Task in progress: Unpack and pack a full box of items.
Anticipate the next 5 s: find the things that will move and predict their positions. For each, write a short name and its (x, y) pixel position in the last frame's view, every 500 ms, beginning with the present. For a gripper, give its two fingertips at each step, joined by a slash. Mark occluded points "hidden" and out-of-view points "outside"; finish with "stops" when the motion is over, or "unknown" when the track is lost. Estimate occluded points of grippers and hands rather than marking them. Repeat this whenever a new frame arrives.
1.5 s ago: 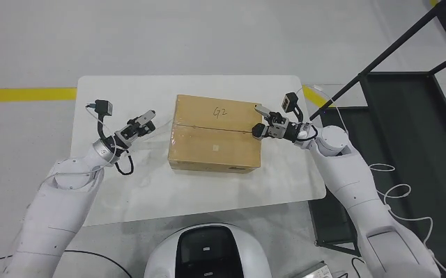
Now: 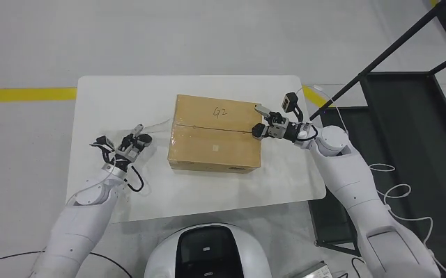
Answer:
clear packing tape strip: (153, 128) (152, 114) (150, 101) (162, 99) (176, 103) (185, 107) (196, 114) (211, 124) (217, 129) stops
robot's left gripper: (148, 135)/(140, 123) (143, 114)/(143, 114) (172, 107)/(172, 107) (190, 111)/(190, 111) (198, 118)/(198, 118) (193, 121)/(208, 120) (201, 122)/(221, 126) (217, 127)/(237, 138) (213, 122)/(226, 135) (154, 121)/(163, 128) (126, 125)/(134, 128)
robot's right gripper: (257, 104)/(252, 128) (257, 104)/(252, 128) (257, 104)/(252, 128) (257, 104)/(252, 128) (257, 104)/(252, 128) (259, 101)/(252, 126) (289, 88)/(273, 114) (297, 88)/(279, 114) (300, 84)/(279, 110) (260, 95)/(245, 118) (247, 99)/(236, 121)

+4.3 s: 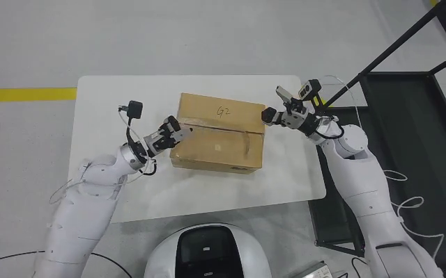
robot's left gripper: (182, 121)/(192, 131) (127, 124)/(136, 127) (126, 128)/(134, 129) (89, 121)/(98, 114) (96, 106)/(106, 99) stops
robot's right gripper: (281, 86)/(262, 112) (247, 99)/(236, 121) (246, 95)/(234, 118) (183, 99)/(190, 121) (173, 102)/(183, 124) (157, 95)/(175, 117) (170, 96)/(190, 119) (196, 98)/(213, 122) (224, 99)/(238, 126) (251, 97)/(260, 127) (283, 95)/(284, 125)

